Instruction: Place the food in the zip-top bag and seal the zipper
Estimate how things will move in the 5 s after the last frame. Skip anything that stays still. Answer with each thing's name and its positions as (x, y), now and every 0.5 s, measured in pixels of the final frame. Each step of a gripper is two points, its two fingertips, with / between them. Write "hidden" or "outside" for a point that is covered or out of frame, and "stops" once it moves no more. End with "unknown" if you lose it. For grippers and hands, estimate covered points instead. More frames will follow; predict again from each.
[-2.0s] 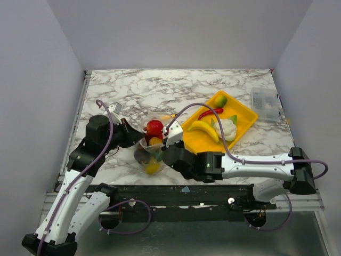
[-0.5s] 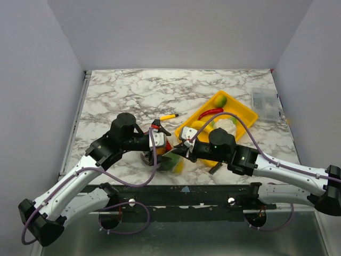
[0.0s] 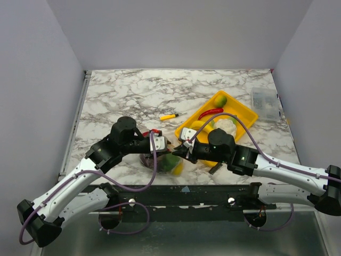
robot's left gripper: (171, 144)/(172, 151) (169, 151)/(169, 151) (169, 150)/(169, 150) (173, 145)/(173, 159) (177, 148)/(178, 154) (176, 150)/(176, 155) (175, 147)/(175, 148) (173, 146)/(174, 147) (173, 148)/(174, 149) (174, 149)/(174, 150) (172, 145)/(173, 157)
robot's right gripper: (173, 151)/(173, 151) (175, 156)/(180, 144) (171, 153)/(171, 153) (171, 153)/(171, 153) (170, 154)/(170, 154) (170, 153)/(170, 153) (173, 145)/(173, 145) (176, 147)/(176, 146) (163, 152)/(165, 147) (166, 158)/(170, 148) (169, 152)/(169, 152)

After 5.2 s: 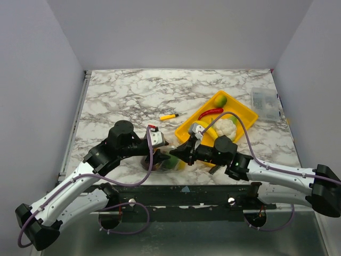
robot's left gripper: (169, 145)/(171, 156) (167, 148)/(167, 148) (168, 147)/(168, 147) (168, 148)/(169, 149) stops
robot's right gripper: (170, 151)/(170, 151) (170, 152)/(171, 152) (168, 147)/(174, 138) (171, 145)/(173, 140) (169, 149)/(170, 145) (171, 150)/(173, 142) (171, 148)/(172, 145) (170, 149)/(170, 149) (165, 149)/(165, 149) (172, 151)/(177, 142) (173, 151)/(175, 145)

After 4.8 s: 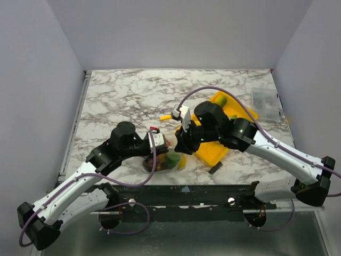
clear zip-top bag with food: (163, 156) (163, 156) (163, 156) (163, 156) (163, 156) (159, 160) (156, 163) (156, 155) (154, 151) (149, 149) (141, 139)
robot's left gripper: (169, 150)/(169, 150) (169, 150)/(169, 150) (169, 147)/(171, 155) (170, 149)/(170, 151) (170, 148)/(170, 150) (166, 144)/(166, 145) (155, 146)/(156, 148) (144, 148)/(145, 149) (130, 147)/(132, 149) (113, 136)/(130, 151) (97, 125)/(120, 139)
robot's right gripper: (175, 150)/(177, 144) (173, 152)/(173, 151) (171, 151)/(171, 151) (171, 152)/(171, 152) (171, 150)/(171, 150) (171, 141)/(171, 141) (176, 134)/(176, 134) (184, 127)/(184, 127) (183, 124)/(183, 124) (171, 126)/(171, 126) (156, 117)/(158, 117)

